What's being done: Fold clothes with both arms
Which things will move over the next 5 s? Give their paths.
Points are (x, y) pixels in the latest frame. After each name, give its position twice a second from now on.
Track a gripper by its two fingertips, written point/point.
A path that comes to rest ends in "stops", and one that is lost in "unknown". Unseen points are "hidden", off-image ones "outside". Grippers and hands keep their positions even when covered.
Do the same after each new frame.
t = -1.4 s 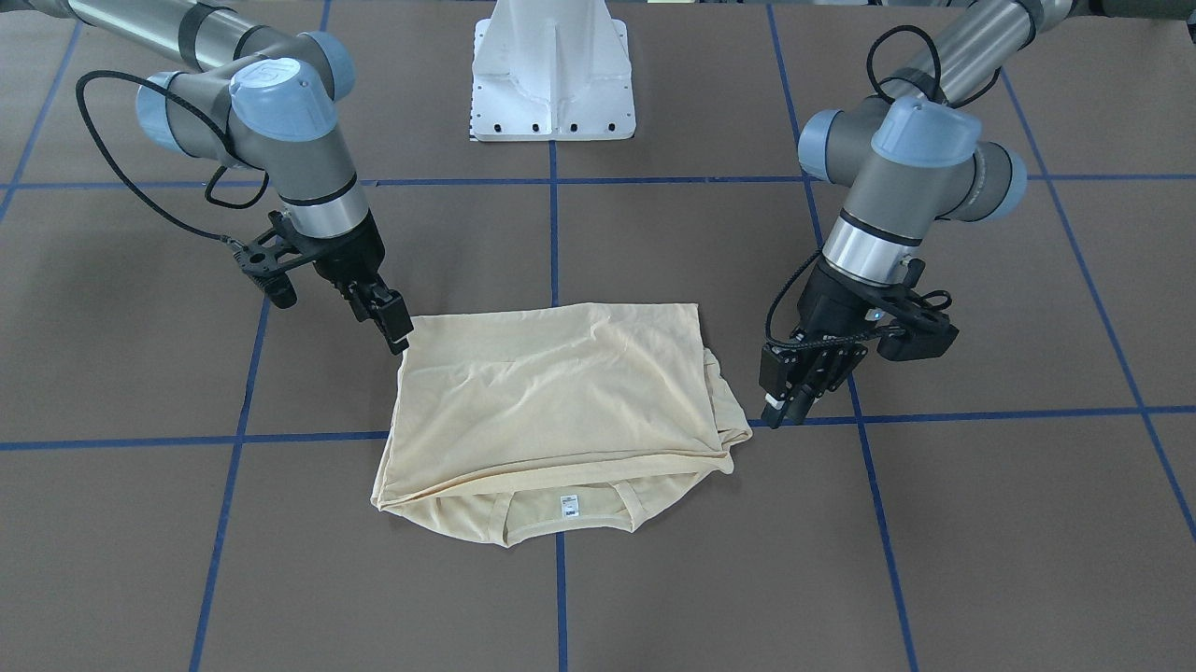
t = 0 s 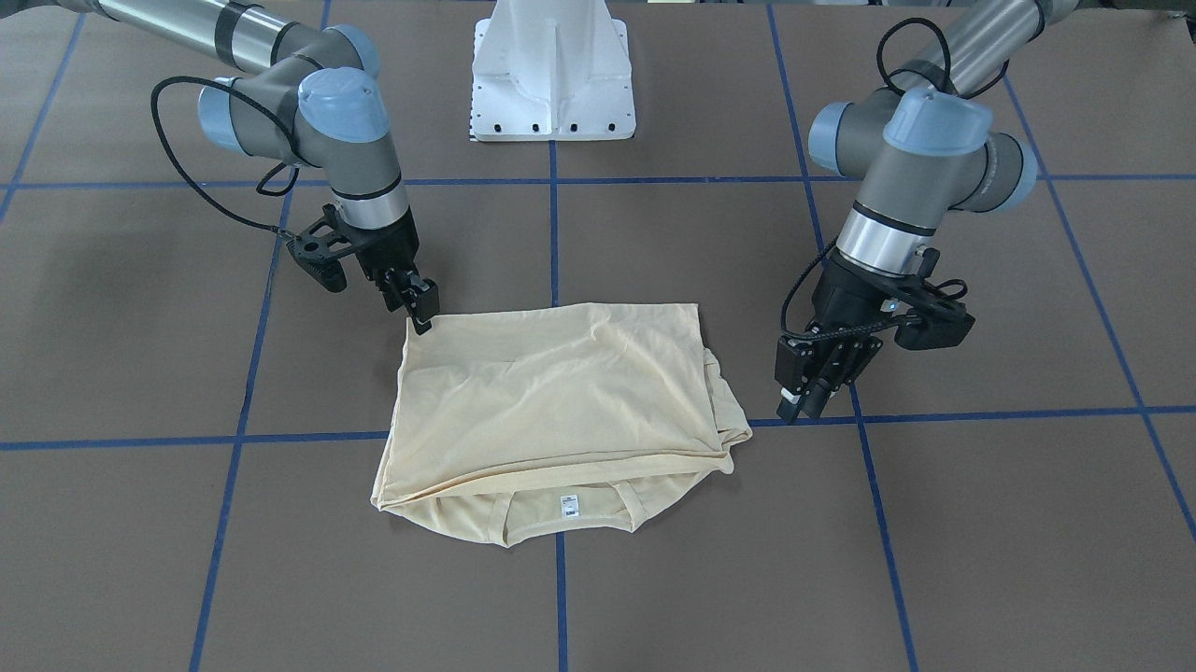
cream T-shirt: (555, 414) (551, 411) (548, 407) (536, 383) (512, 329) (490, 278) stops
robot's left gripper: (808, 415)/(785, 419) (811, 415)/(788, 419) (811, 415)/(789, 419) (801, 406)/(779, 409) (776, 361)/(752, 362) (725, 310)/(700, 311) (671, 266)/(644, 268) (671, 267)/(645, 271) (671, 275)/(645, 278) (660, 278)/(631, 276) (653, 284)/(620, 271)
robot's right gripper: (424, 331)/(398, 310) (430, 337)/(408, 320) (417, 328)/(416, 328) (393, 253)/(392, 252) (423, 139)/(422, 138) (446, 111)/(426, 95) (423, 163)/(382, 130) (379, 224)/(337, 187) (376, 231)/(333, 193) (375, 237)/(332, 198) (371, 241)/(328, 202)

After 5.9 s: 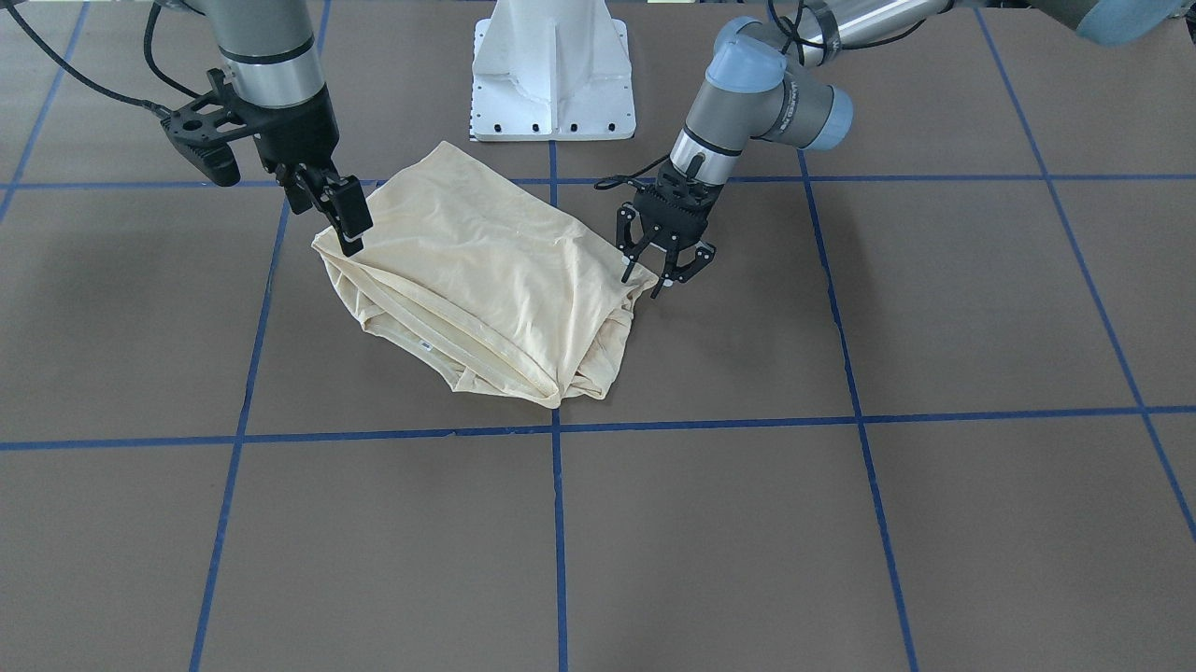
cream T-shirt: (490, 278) (490, 279) (491, 280) (520, 312) (561, 358) (588, 387) stops
robot's left gripper: (652, 296)/(626, 281) (653, 292)/(631, 279) (653, 286)/(653, 286) (678, 323)/(678, 323) (702, 448)/(702, 448) (711, 541)/(704, 537) (782, 513)/(719, 481) (825, 415)/(761, 386) (828, 356)/(769, 334) stops
robot's right gripper: (353, 252)/(306, 214) (351, 256)/(304, 217) (351, 261)/(305, 221) (343, 266)/(298, 225) (337, 269)/(293, 228) (338, 279)/(294, 237) (395, 292)/(352, 253) (471, 293)/(440, 254) (530, 277)/(501, 242) (538, 272)/(509, 240) (537, 267)/(511, 239)

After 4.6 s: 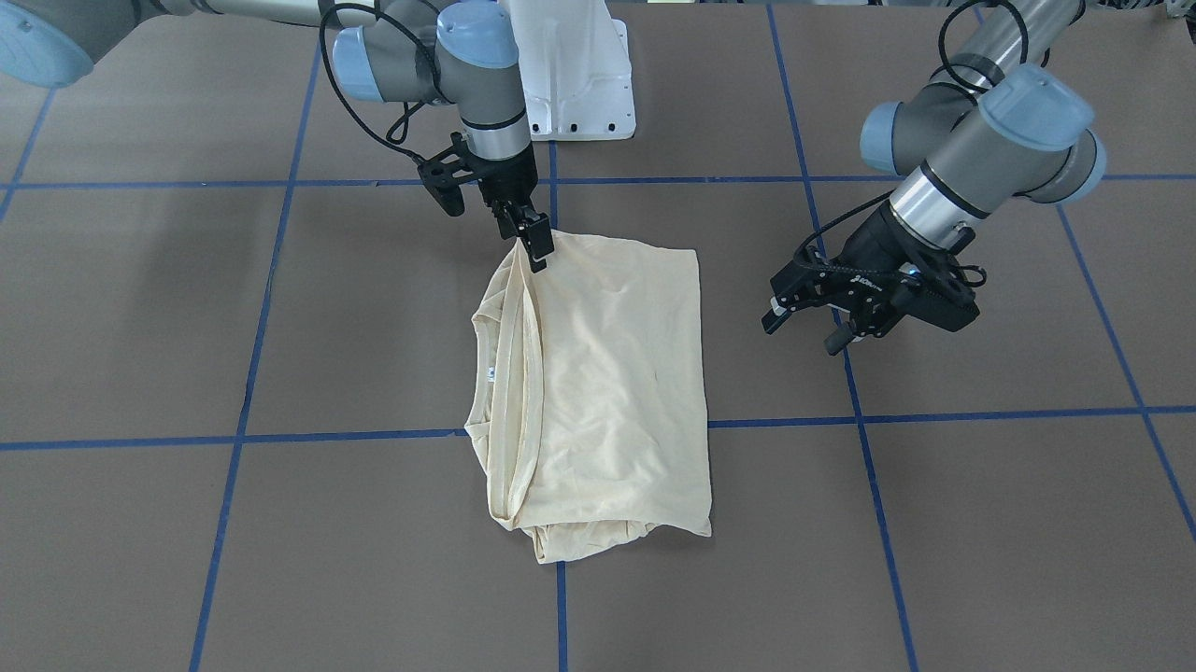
cream T-shirt: (592, 392) (592, 392) (592, 392) (592, 392) (584, 385) (574, 373) (567, 361) stops
robot's left gripper: (825, 350)/(767, 329) (825, 348)/(767, 327) (828, 346)/(770, 326) (828, 345)/(771, 325) (808, 323)/(756, 311) (731, 246)/(692, 245) (680, 214)/(651, 224) (653, 219)/(627, 230) (653, 225)/(630, 236) stops
robot's right gripper: (538, 270)/(510, 239) (536, 266)/(510, 239) (536, 266)/(514, 243) (528, 257)/(526, 255) (511, 245)/(510, 244) (490, 230)/(489, 229) (479, 223)/(478, 222) stops

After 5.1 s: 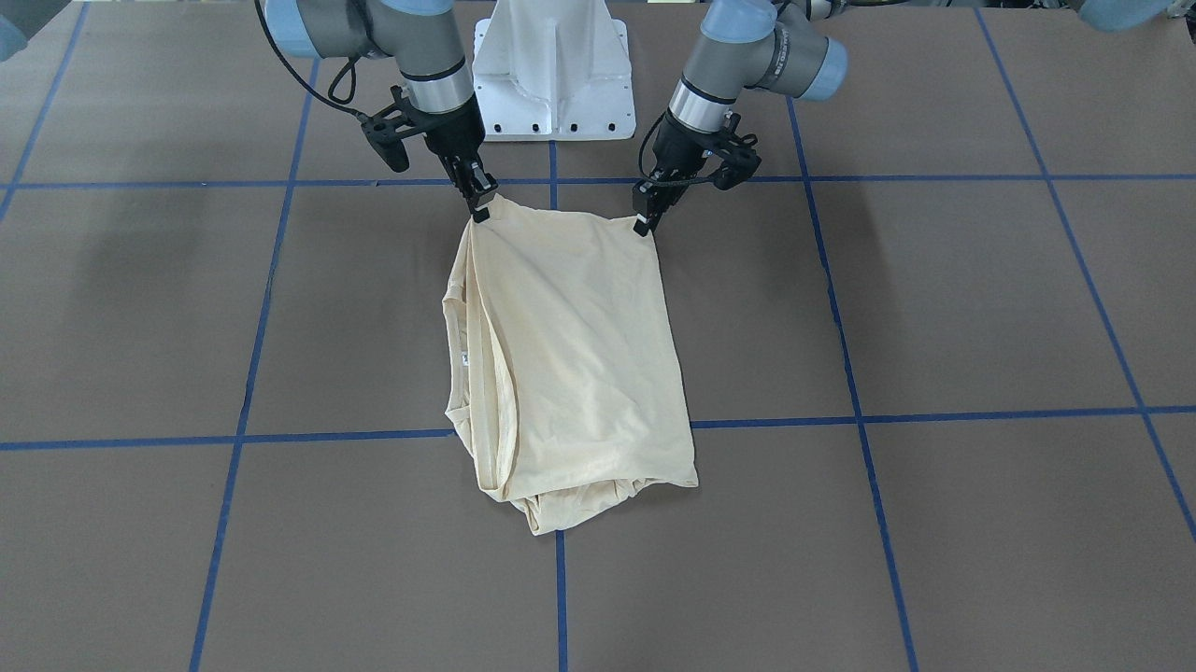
cream T-shirt: (566, 360) (562, 343) (557, 325) (559, 332) (562, 340) (565, 348) (576, 361) (577, 372) (578, 379) stops
robot's left gripper: (649, 230)/(637, 236) (640, 224)/(639, 225) (627, 184)/(626, 185) (622, 142)/(622, 143) (653, 211)/(652, 211) (663, 303)/(663, 303) (686, 370)/(685, 370) (689, 393)/(689, 394) (694, 419)/(693, 419) (731, 436)/(714, 453) (772, 421)/(735, 450)
robot's right gripper: (482, 220)/(481, 219) (481, 220)/(480, 219) (468, 195)/(467, 195) (460, 156)/(459, 155) (457, 238)/(456, 236) (475, 322)/(475, 321) (484, 388)/(483, 387) (489, 418)/(489, 417) (488, 439)/(485, 429) (472, 486)/(453, 430) (380, 514)/(350, 453)

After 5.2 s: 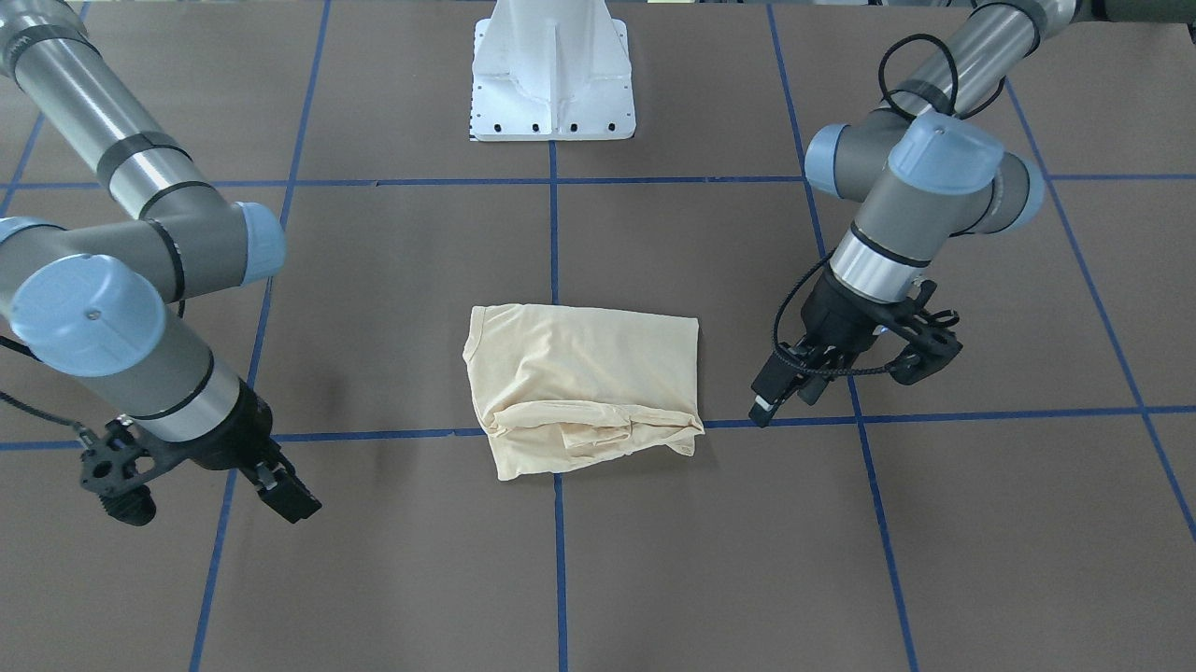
robot's left gripper: (806, 401)/(760, 420) (991, 334)/(925, 323) outside/(1129, 279) outside/(1194, 258) outside outside/(1194, 248) outside stops
robot's right gripper: (310, 508)/(271, 456) (73, 476)/(14, 448) outside outside outside outside outside outside outside stops

